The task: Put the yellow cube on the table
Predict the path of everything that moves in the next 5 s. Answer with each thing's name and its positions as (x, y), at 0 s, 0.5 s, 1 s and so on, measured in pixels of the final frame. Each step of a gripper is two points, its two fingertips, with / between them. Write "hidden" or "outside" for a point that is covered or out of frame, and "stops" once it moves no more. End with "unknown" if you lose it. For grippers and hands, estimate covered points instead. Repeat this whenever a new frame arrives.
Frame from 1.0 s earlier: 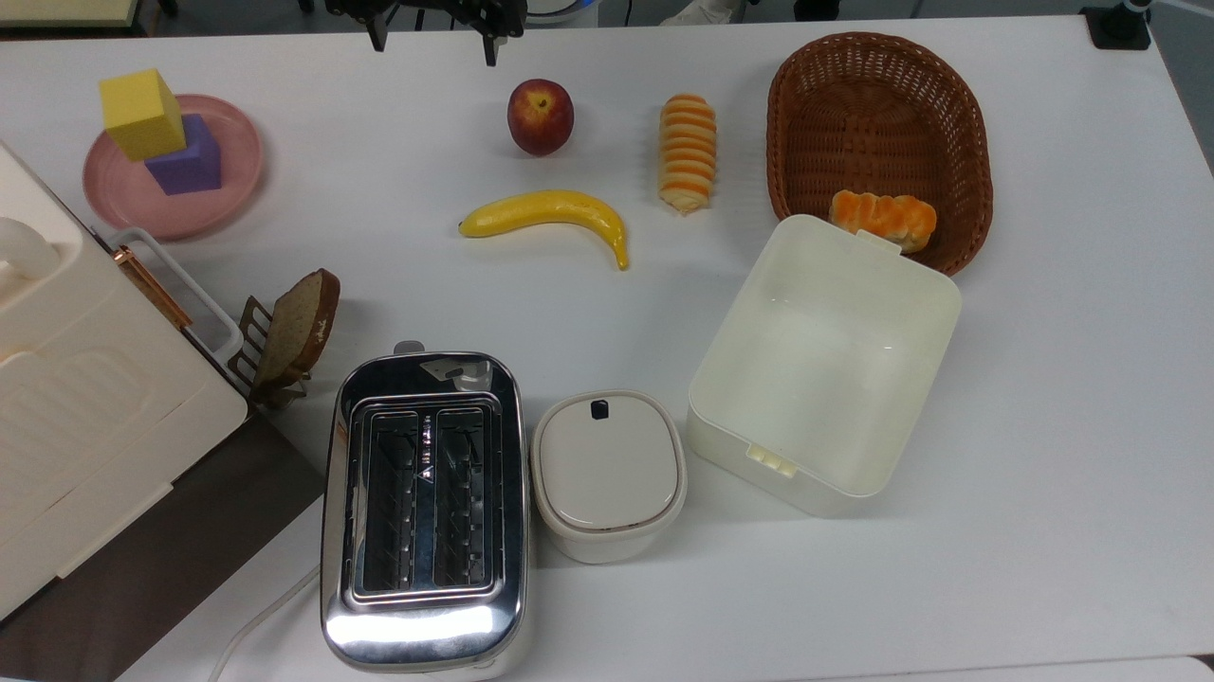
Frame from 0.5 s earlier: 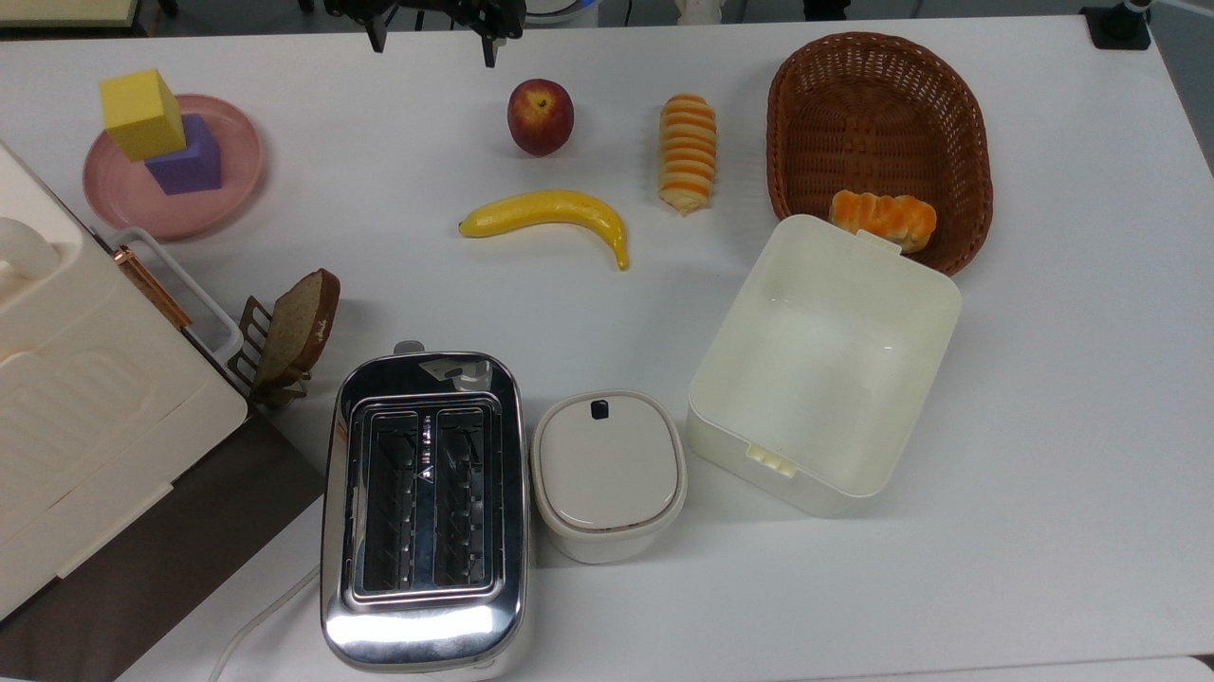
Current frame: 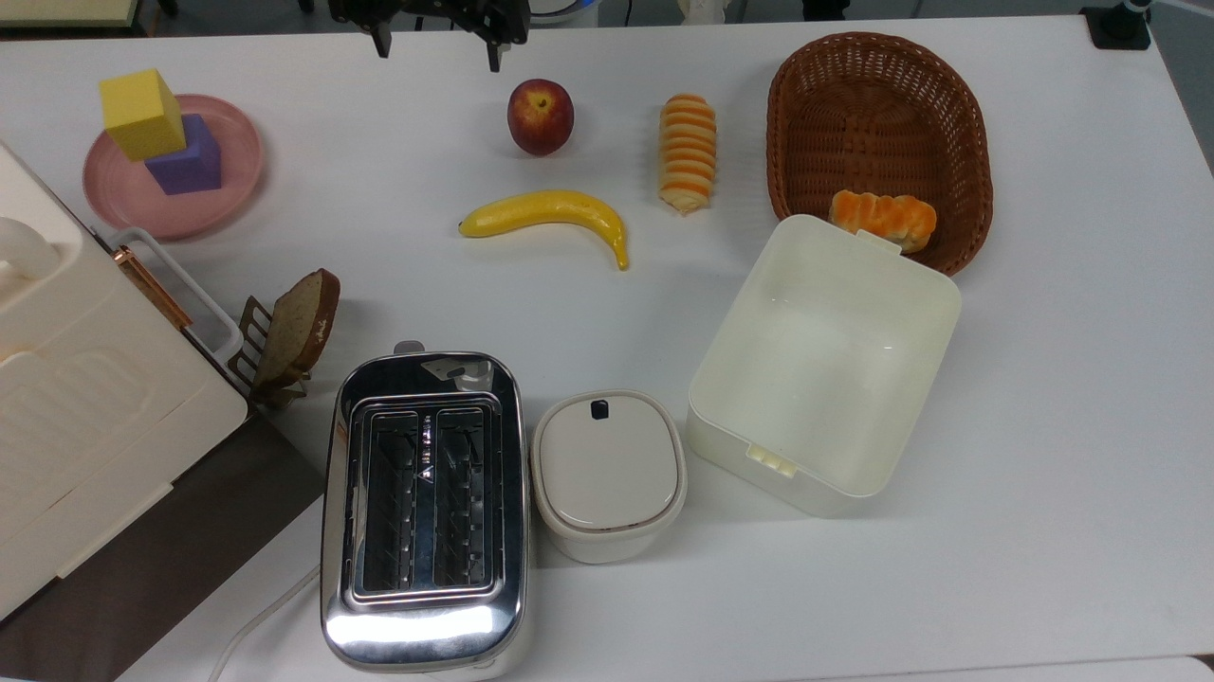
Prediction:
yellow cube: (142, 114) (142, 114) (142, 114) (142, 114) (142, 114) (142, 114) (142, 114) (142, 114) (142, 114) (181, 104) (385, 183)
gripper: (393, 50)/(494, 63) (406, 61)/(506, 72) (433, 94)/(525, 74) (450, 160)/(528, 118) (471, 169)/(545, 128) (262, 66)/(358, 68) (102, 40)/(197, 43) (92, 91)/(182, 86) (108, 120)/(181, 114) (144, 106)/(198, 100) (369, 189)/(422, 190)

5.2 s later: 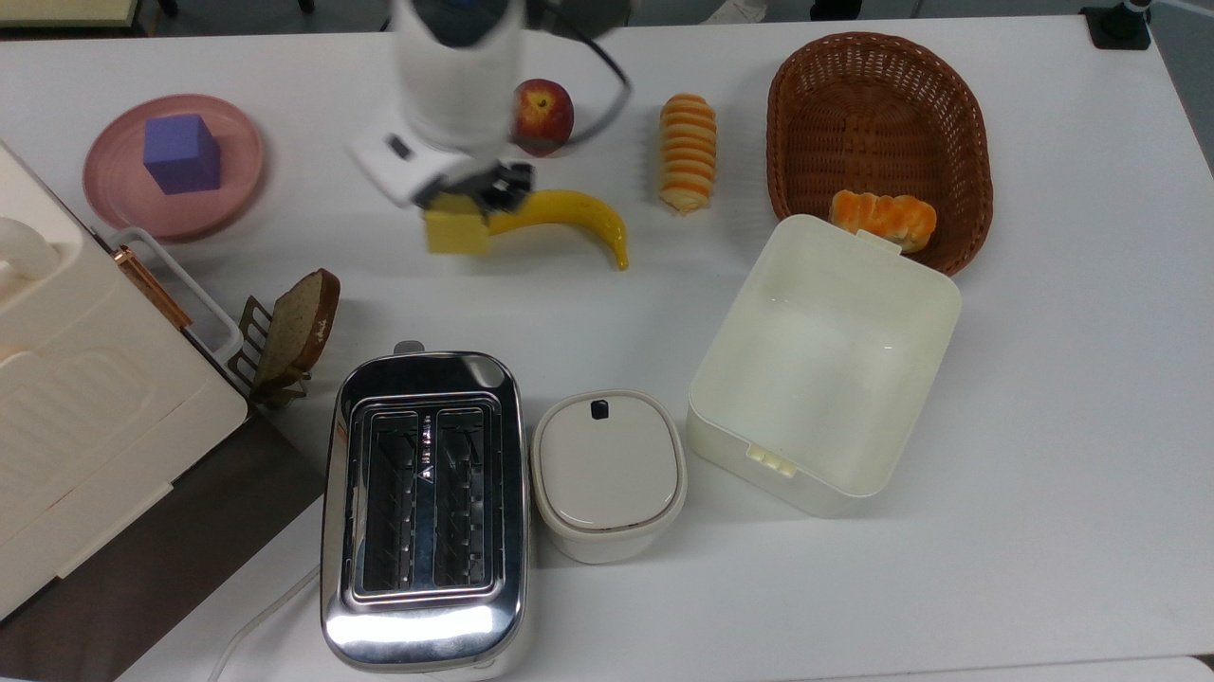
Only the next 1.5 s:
yellow cube: (457, 212) (518, 252) (525, 261) (525, 261)
gripper: (430, 211)/(481, 217) (494, 246)/(550, 255) (477, 200)/(561, 215) (404, 75)/(502, 88)

